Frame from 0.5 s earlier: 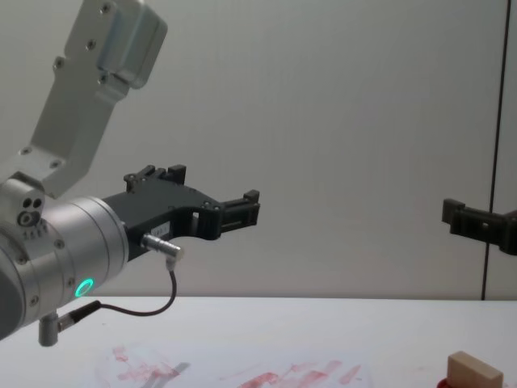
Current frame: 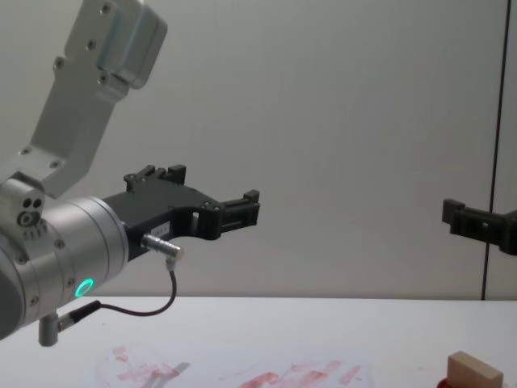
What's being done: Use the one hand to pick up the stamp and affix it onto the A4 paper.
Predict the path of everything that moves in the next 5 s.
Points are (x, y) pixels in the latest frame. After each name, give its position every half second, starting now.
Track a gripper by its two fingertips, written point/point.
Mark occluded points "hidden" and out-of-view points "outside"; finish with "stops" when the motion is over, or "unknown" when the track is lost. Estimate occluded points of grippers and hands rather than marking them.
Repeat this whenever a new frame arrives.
wooden block stamp: (475, 377) (475, 377) (475, 377) (475, 377) (475, 377) (475, 377) (473, 376) (454, 348) (413, 330) (368, 355) (341, 382)
right gripper: (451, 209)/(515, 187) (453, 236)/(515, 213) (455, 263)/(515, 238) (454, 310)/(515, 284) (452, 358)/(515, 329) (455, 369)/(501, 348) (462, 373)/(485, 360) (446, 342)/(465, 331) (405, 323)/(424, 311) (360, 349)/(379, 336) (332, 380)/(351, 366)

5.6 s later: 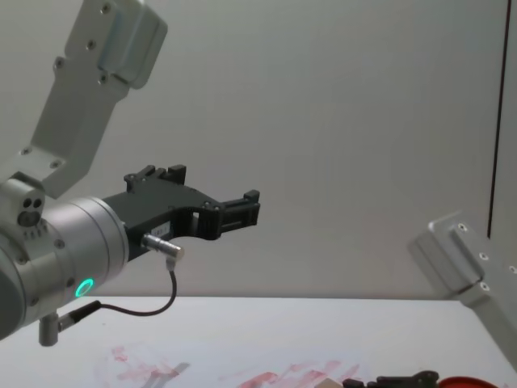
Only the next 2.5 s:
wooden block stamp: (341, 386) (341, 386) (366, 339) (418, 310) (460, 326) (473, 353)
right gripper: (332, 386)/(351, 386) (332, 386)/(351, 386) (357, 335)/(376, 325) (409, 301)/(429, 291) (452, 317)/(471, 307) (464, 347)/(483, 337)

